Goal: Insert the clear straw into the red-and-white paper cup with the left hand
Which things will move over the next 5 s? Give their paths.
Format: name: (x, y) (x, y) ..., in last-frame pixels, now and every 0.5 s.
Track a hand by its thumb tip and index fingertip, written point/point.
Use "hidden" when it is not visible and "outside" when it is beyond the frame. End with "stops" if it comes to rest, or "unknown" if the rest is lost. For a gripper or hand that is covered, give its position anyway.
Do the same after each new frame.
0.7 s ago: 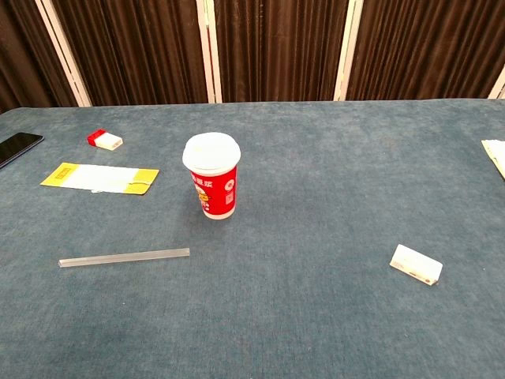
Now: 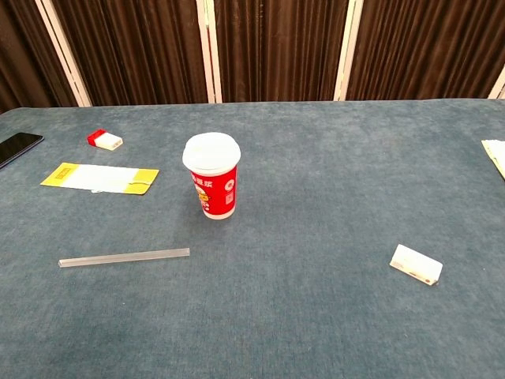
clear plastic straw: (125, 257) (125, 257) (125, 257) (125, 257) (125, 257) (125, 257) (125, 257) (125, 249) (117, 188) (114, 53) (200, 52)
left robot hand: outside outside outside (50, 235)/(62, 210) (83, 246)/(95, 224) (113, 257)/(122, 237) (135, 265)/(142, 249) (135, 257)/(141, 245) (128, 195)/(134, 182) (117, 57)/(121, 43) (206, 43)/(208, 33)

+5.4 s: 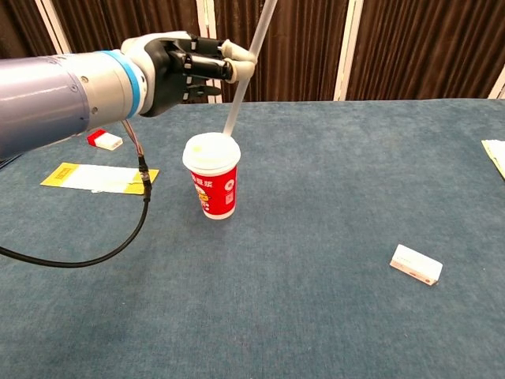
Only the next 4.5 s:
clear plastic straw: (249, 69) (238, 65) (223, 69) (223, 78) (219, 78) (216, 84) (214, 104) (201, 161) stops
left robot hand: (252, 69)/(254, 60) (242, 67)/(245, 57) (226, 71)/(230, 62) (226, 79)/(229, 69) (222, 80)/(225, 70) (219, 84)/(223, 76) (219, 95)/(223, 86) (212, 104)/(218, 91) (184, 96)/(194, 67) outside

